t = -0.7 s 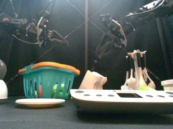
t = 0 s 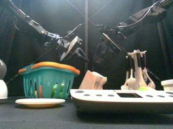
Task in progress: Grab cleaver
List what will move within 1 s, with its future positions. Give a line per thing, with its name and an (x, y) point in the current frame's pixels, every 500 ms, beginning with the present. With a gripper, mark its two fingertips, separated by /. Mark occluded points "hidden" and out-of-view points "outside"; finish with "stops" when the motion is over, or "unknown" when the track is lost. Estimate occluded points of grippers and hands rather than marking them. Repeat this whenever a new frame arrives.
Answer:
left gripper: (88, 62)/(88, 60) (96, 73)/(93, 71) (97, 77)/(93, 75)
right gripper: (96, 65)/(93, 61) (92, 68)/(91, 65) (92, 65)/(92, 64)

